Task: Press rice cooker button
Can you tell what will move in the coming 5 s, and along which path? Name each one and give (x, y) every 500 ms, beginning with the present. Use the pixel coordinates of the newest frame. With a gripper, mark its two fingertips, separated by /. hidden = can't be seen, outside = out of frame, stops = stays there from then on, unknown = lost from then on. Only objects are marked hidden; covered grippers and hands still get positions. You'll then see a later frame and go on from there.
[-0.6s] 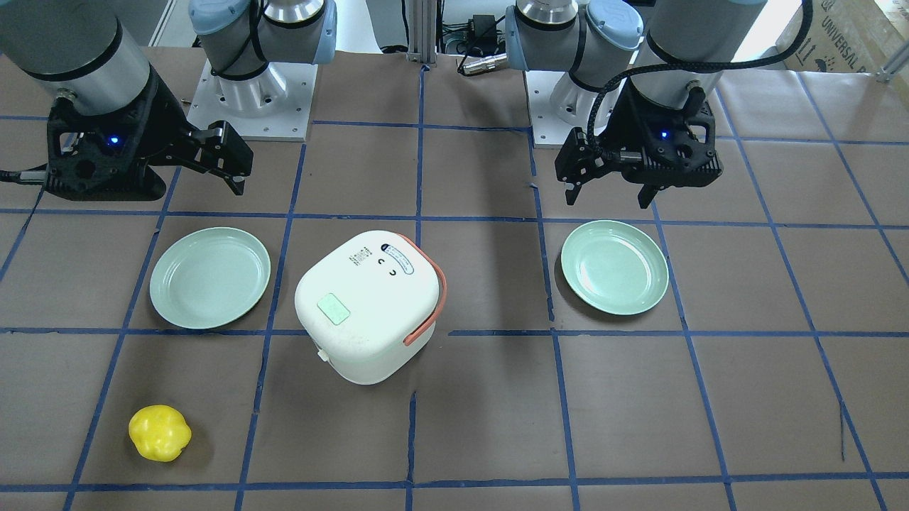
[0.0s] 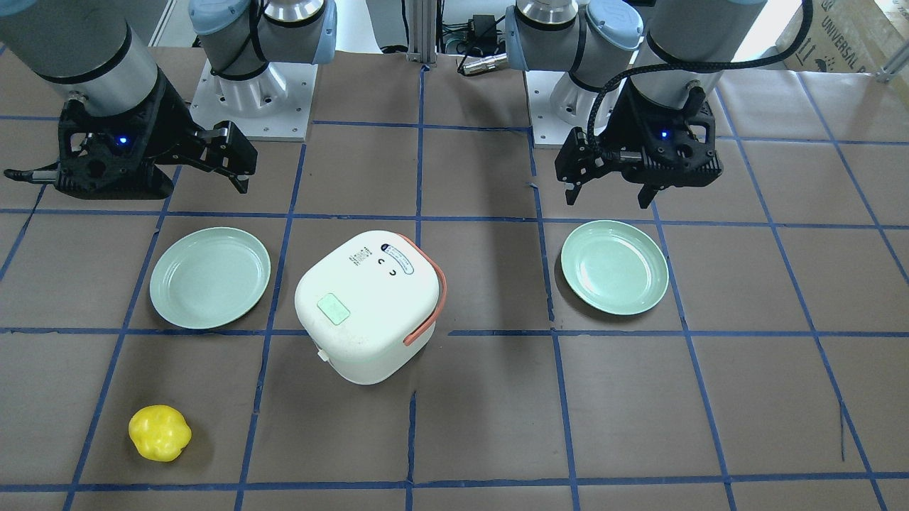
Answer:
robot's right gripper: (242, 187)/(168, 187) (244, 190)/(171, 190) (305, 218)/(238, 219) (325, 264)/(298, 264) (325, 288)/(325, 288) (329, 302)/(328, 302) (329, 306)/(328, 306) stops

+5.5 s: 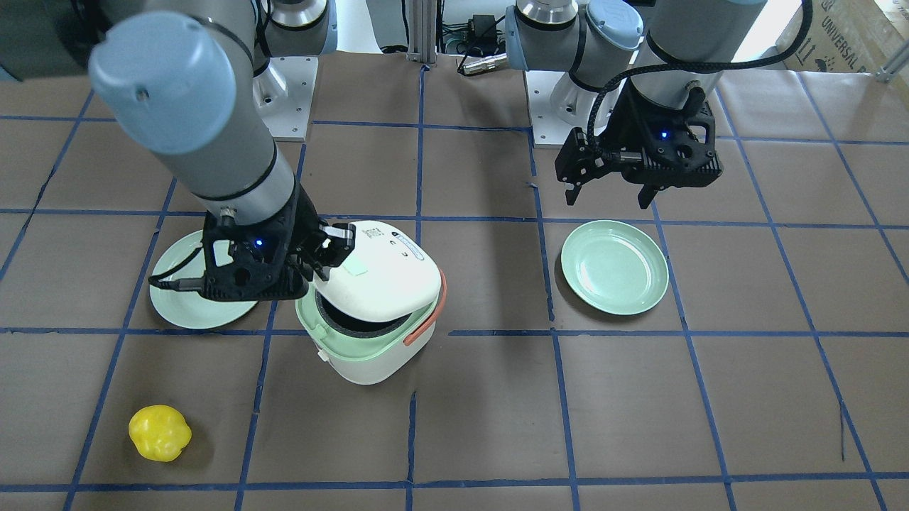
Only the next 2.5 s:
robot's right gripper: (322, 273)/(312, 273) (308, 243)/(236, 245) (270, 228)/(193, 233) (252, 204)/(181, 209) (238, 200)/(168, 204) (234, 201)/(164, 205)

